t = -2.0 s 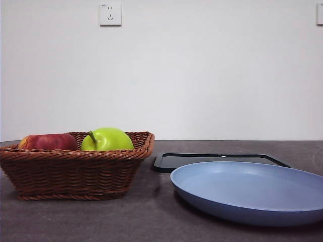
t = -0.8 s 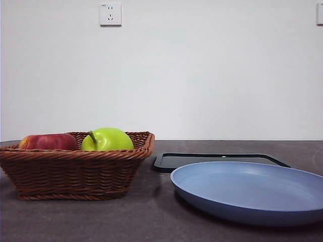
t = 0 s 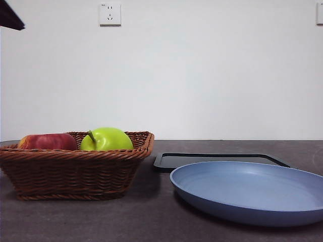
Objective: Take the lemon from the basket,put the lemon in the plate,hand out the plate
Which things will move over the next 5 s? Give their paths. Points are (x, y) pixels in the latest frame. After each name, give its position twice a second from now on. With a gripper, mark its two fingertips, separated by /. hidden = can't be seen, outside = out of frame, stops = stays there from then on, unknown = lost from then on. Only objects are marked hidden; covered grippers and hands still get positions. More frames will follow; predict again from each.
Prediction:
blue plate: (257, 193) (257, 193) (257, 192) (253, 185) (265, 124) (274, 119) (264, 115) (247, 110) (250, 112) (247, 116) (234, 131)
yellow lemon: hidden hidden hidden hidden hidden hidden hidden (184, 36) (227, 94) (223, 101) (213, 124)
left gripper: (24, 28)/(33, 0) (40, 40)/(58, 20) (39, 47)/(68, 16) (39, 53)/(69, 22) (63, 114)/(100, 95) (84, 153)/(116, 144) (115, 110)/(141, 97) (173, 49)/(205, 30) (207, 99)/(254, 90) (203, 99)/(252, 80) outside
right gripper: outside outside (298, 183)/(322, 194) (311, 179)/(319, 186) (321, 111)/(322, 119) outside outside (307, 107)/(315, 116) (313, 109)/(320, 118) (306, 114)/(314, 121) (282, 129)/(287, 134)

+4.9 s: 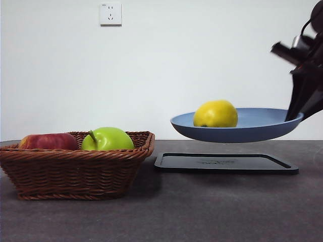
blue plate: (237, 125) (221, 155) stops
yellow lemon: (216, 117) (201, 149) stops
right gripper: (287, 123)/(293, 127) (262, 155)/(267, 158) (256, 144)/(277, 156) (272, 68)/(275, 67) outside outside (289, 33)/(291, 35) stops

